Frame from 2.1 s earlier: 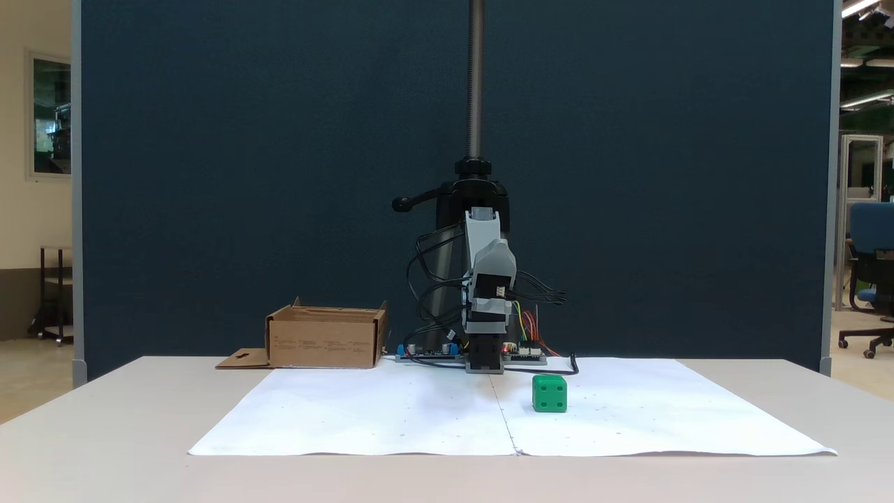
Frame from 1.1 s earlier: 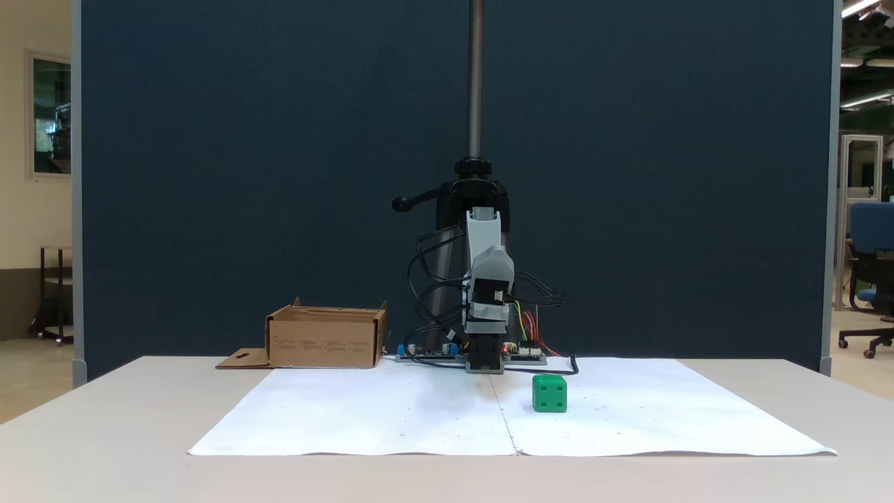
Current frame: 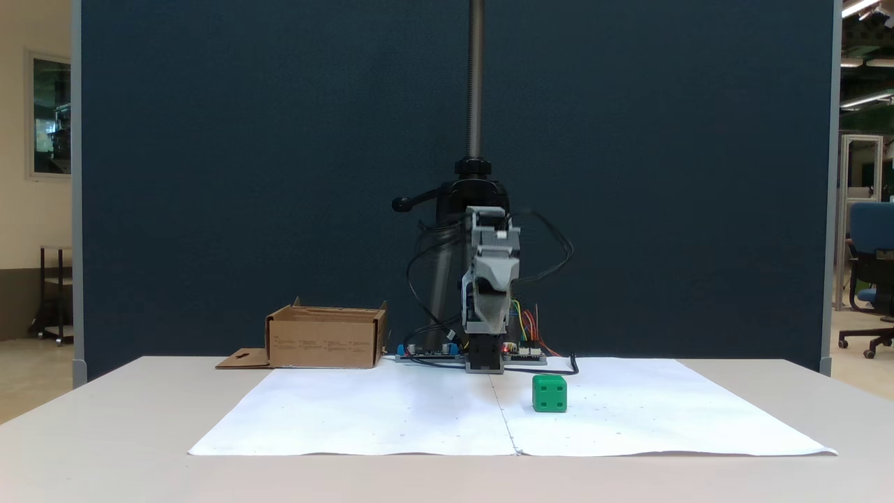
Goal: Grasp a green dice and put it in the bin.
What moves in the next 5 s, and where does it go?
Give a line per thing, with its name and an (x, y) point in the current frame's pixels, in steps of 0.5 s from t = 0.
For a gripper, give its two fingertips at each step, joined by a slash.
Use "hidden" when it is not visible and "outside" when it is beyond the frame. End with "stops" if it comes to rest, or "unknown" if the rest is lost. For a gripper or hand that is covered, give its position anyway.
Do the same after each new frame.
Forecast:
gripper: (509, 269)/(504, 305) (515, 322)/(514, 328) (537, 345)/(534, 342) (547, 371)/(545, 363) (559, 384)/(556, 375) (562, 399)/(559, 389) (564, 414)/(561, 401) (565, 424)/(562, 410) (567, 429)/(565, 416) stops

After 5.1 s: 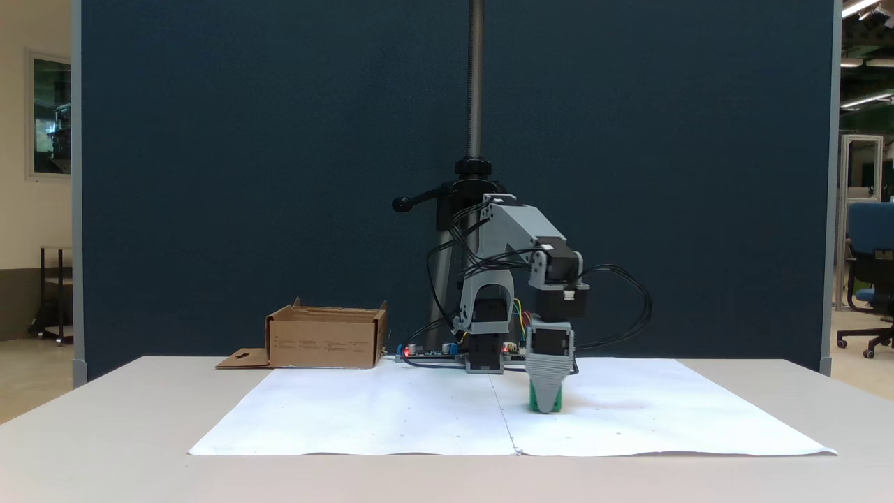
green dice: (545, 393) (466, 348) (388, 303) (325, 270) (322, 285) hidden hidden hidden hidden hidden hidden
gripper: (563, 422)/(562, 416) (458, 334)/(472, 342) (324, 267)/(341, 285) (285, 245)/(298, 262) (286, 268)/(299, 282) (297, 281)/(310, 292) (289, 267)/(311, 288) (256, 215)/(274, 246) (315, 156)/(329, 201) (473, 180)/(476, 230) (489, 304)/(490, 342)

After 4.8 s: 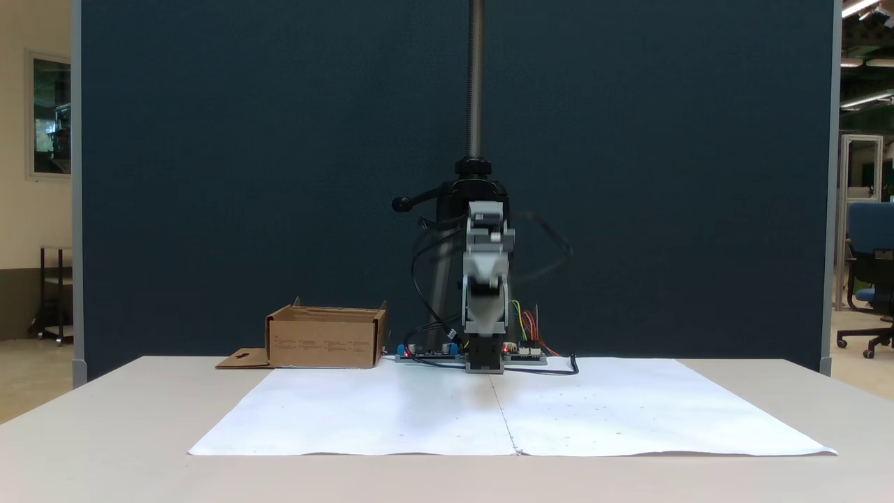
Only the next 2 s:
gripper: (490, 263)/(491, 306) (489, 317)/(491, 356) (489, 282)/(491, 327) (489, 221)/(491, 263) (489, 214)/(491, 255)

